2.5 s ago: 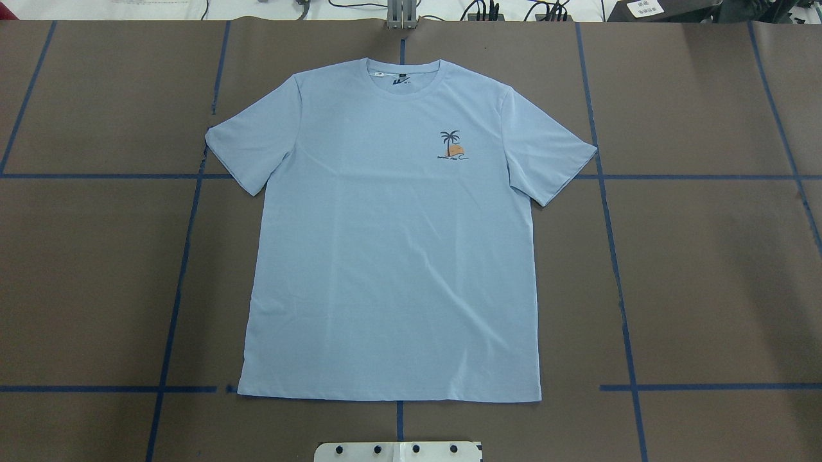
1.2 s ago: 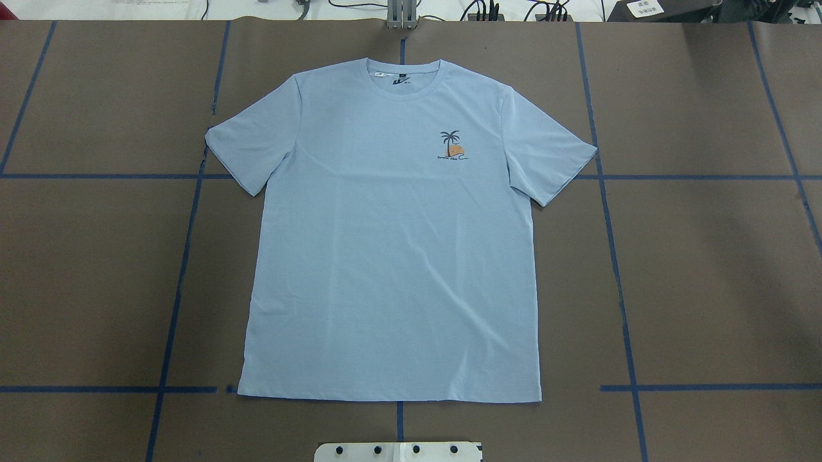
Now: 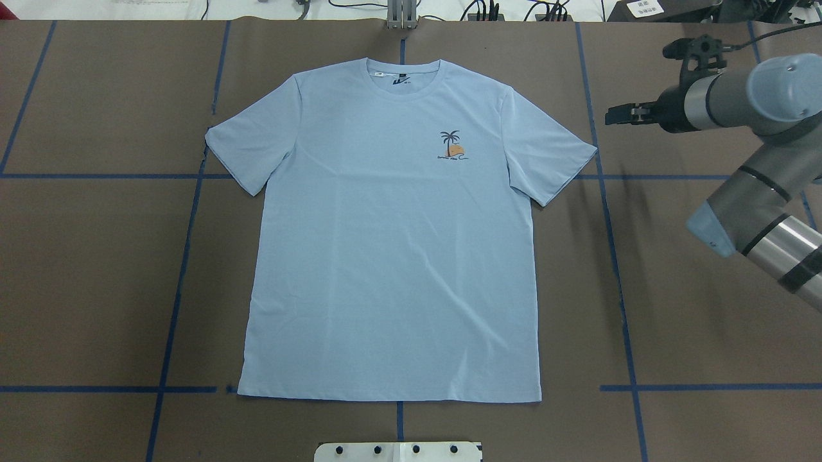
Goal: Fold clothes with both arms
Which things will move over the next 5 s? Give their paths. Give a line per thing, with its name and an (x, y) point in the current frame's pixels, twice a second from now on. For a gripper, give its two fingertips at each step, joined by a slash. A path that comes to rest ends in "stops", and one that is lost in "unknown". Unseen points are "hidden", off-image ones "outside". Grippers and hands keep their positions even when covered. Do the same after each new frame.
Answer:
robot's left gripper: outside outside outside outside outside outside outside outside outside outside (96, 76)/(134, 84)
robot's right gripper: (605, 121)/(642, 120) (577, 142)/(606, 141) (580, 146)/(602, 146) (590, 147)/(591, 147) (569, 130)/(569, 130) (500, 121)/(500, 121) (462, 138)/(462, 138) (442, 134)/(459, 136) (440, 97)/(484, 105) (520, 49)/(571, 49) (640, 41)/(689, 33)

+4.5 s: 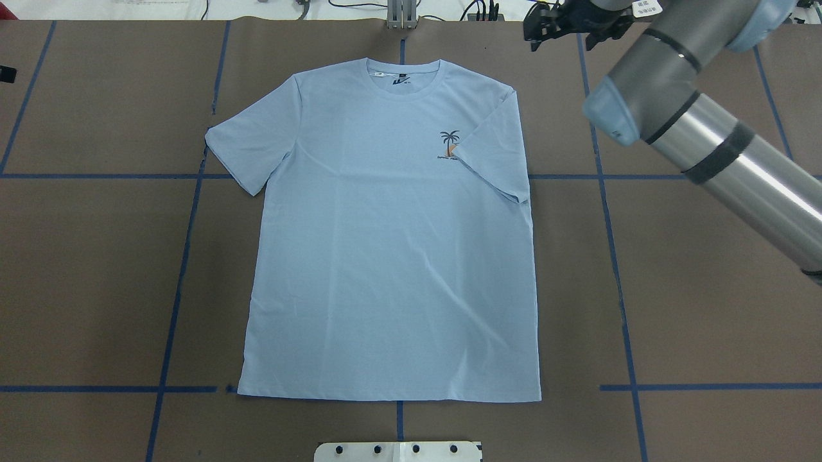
robot's left gripper: outside/(10, 77) (111, 80)/(147, 86) (188, 109)/(210, 111) (207, 125)/(226, 127) (207, 130)/(223, 131) (217, 138)/(225, 138) (232, 136)/(233, 136) (277, 115)/(278, 115) (322, 120)/(323, 120) (336, 128)/(338, 128) (319, 128)/(361, 133)
robot's right gripper: (533, 47)/(583, 46) (650, 41)/(698, 33) (692, 45)/(739, 37) (697, 50)/(744, 42) (697, 51)/(745, 43) (697, 51)/(744, 44) (697, 51)/(744, 43) (697, 51)/(744, 44) (697, 51)/(745, 44) (698, 53)/(745, 46) (667, 68)/(715, 66)

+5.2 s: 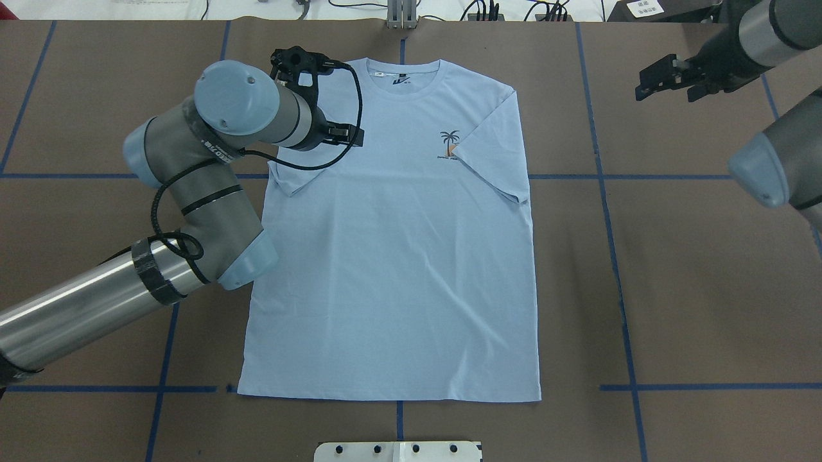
robot's left gripper: (308, 135)/(353, 141) (281, 183)/(328, 188) (250, 253)/(298, 255) (227, 319)/(270, 314) (231, 356)/(267, 350) (238, 382)/(272, 376) (238, 385)/(270, 380) (236, 386)/(268, 380) (243, 385)/(262, 382) (254, 383)/(255, 383) (263, 382)/(263, 382)
robot's right gripper: (636, 98)/(685, 100) (597, 184)/(648, 194) (555, 274)/(604, 295) (541, 315)/(581, 337) (539, 317)/(580, 340) (539, 317)/(579, 340) (537, 318)/(578, 340) (537, 318)/(578, 341) (537, 318)/(578, 341) (531, 326)/(571, 348) (509, 346)/(540, 366)

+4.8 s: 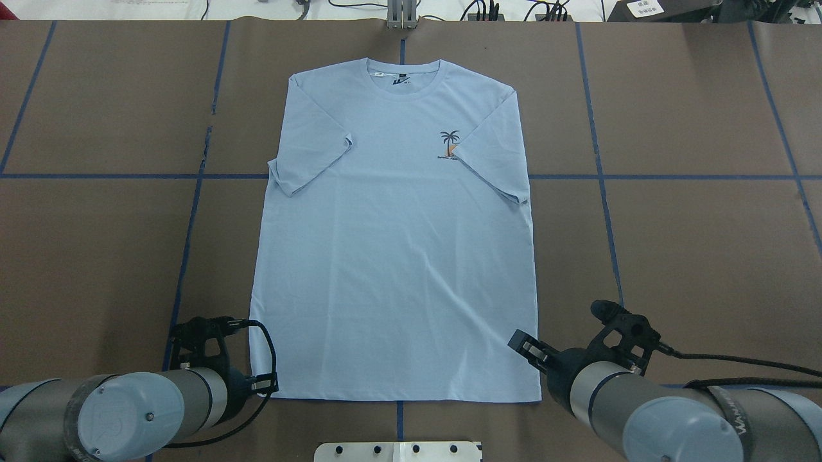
light blue T-shirt: (398, 237) (400, 237) (401, 237) (401, 237) (401, 237) (401, 237) (401, 237) (402, 243) (403, 251) (404, 258) (405, 235)
robot's left gripper: (260, 382)/(260, 382) (267, 382)/(267, 382) (268, 383)/(268, 383) (268, 383)/(268, 383) (268, 383)/(269, 383) (269, 383)/(270, 383) (270, 383)/(271, 383) (261, 390)/(262, 390) (206, 422)/(207, 422) (209, 311)/(210, 311) (231, 208)/(232, 208)
robot's right gripper: (516, 340)/(549, 361) (512, 354)/(541, 373) (515, 368)/(543, 385) (519, 380)/(548, 397) (521, 384)/(547, 399) (527, 387)/(543, 396) (539, 390)/(540, 390) (558, 406)/(559, 406) (592, 415)/(593, 416) (593, 338)/(595, 339) (568, 249)/(569, 250)

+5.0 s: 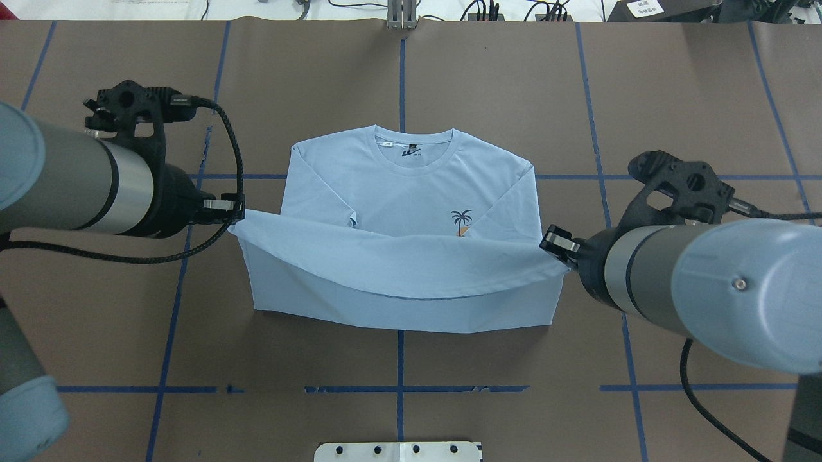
light blue T-shirt: (406, 236) (403, 225) (404, 219) stops
robot's left gripper: (231, 215)/(231, 215) (248, 155)/(249, 155) (279, 136)/(279, 136) (284, 136)/(284, 136) (285, 142)/(285, 142) (264, 149)/(295, 152) (244, 210)/(289, 216) (242, 251)/(281, 255) (258, 276)/(283, 278) (259, 279)/(279, 281) (266, 280)/(268, 281)
robot's right gripper: (569, 257)/(570, 257) (545, 184)/(546, 184) (539, 157)/(540, 158) (531, 160)/(532, 160) (532, 163)/(532, 164) (523, 147)/(552, 158) (518, 141)/(562, 156) stops

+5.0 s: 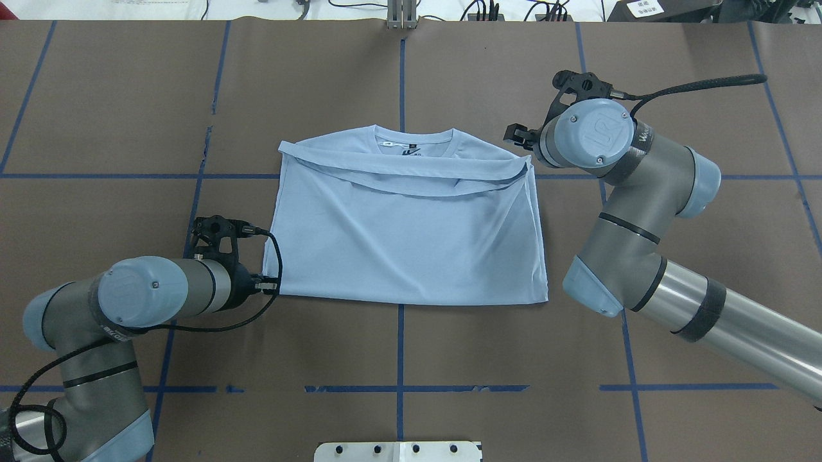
light blue T-shirt: (405, 219) (377, 203) (349, 186) (322, 169) (321, 168) (321, 168) (321, 168) (323, 170) (344, 187) (364, 204) (383, 219)
robot's left gripper: (266, 281)/(269, 281) (242, 254)/(242, 254) (211, 147)/(211, 148) (211, 78)/(212, 78) (203, 62)/(238, 73) (207, 63)/(250, 77) (210, 68)/(253, 82) (213, 77)/(255, 91) (214, 82)/(256, 95) (219, 88)/(261, 100) (221, 87)/(263, 100)
robot's right gripper: (519, 142)/(564, 156) (519, 141)/(564, 156) (517, 140)/(562, 155) (513, 138)/(558, 153) (467, 140)/(511, 155) (430, 152)/(461, 169) (414, 177)/(439, 190) (412, 187)/(434, 197) (423, 192)/(423, 193) (442, 206)/(443, 206) (473, 281)/(474, 282)

